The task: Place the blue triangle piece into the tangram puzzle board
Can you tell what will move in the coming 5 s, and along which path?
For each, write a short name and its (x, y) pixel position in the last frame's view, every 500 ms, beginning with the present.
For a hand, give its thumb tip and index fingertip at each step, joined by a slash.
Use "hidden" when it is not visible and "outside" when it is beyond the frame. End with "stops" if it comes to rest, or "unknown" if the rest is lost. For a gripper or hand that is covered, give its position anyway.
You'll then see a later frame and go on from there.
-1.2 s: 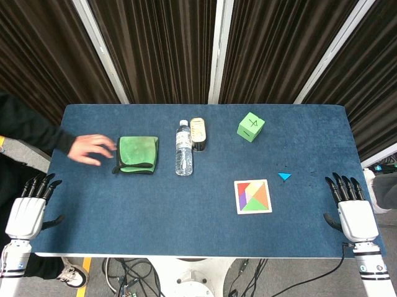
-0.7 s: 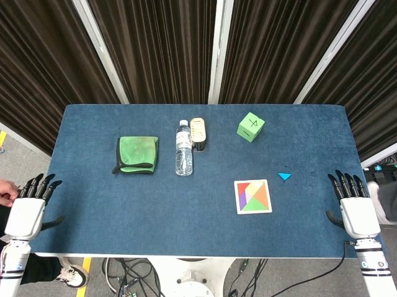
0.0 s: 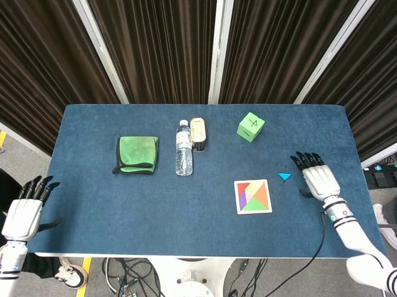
blue triangle piece: (285, 176) (285, 176) (285, 176) (285, 176) (285, 177) (282, 177) (276, 177) (262, 184) (259, 184) stops
left robot hand: (61, 219)/(60, 183) (61, 219)/(58, 184) (61, 220)/(58, 184) (61, 221)/(58, 185) (60, 221)/(58, 186) (60, 222)/(58, 186) (59, 222)/(56, 186) (56, 222)/(53, 185) (54, 221)/(50, 186) stops
right robot hand: (300, 190)/(291, 157) (288, 185)/(279, 159) (286, 182)/(279, 165) (286, 181)/(282, 170) (286, 181)/(283, 172) (283, 181)/(279, 172) (277, 183)/(273, 172) (263, 189)/(259, 179) (260, 189)/(257, 180) stops

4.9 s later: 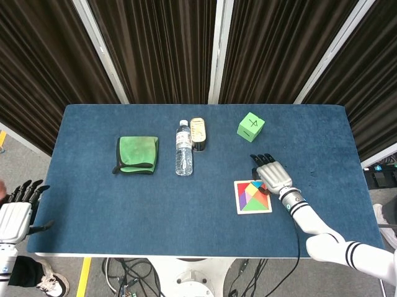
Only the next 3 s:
right robot hand: (259, 188)/(255, 179) (262, 187)/(257, 177) (260, 181)/(252, 173) (256, 183)/(249, 177) (257, 185)/(250, 181) (258, 186)/(251, 181) (277, 183)/(265, 165)

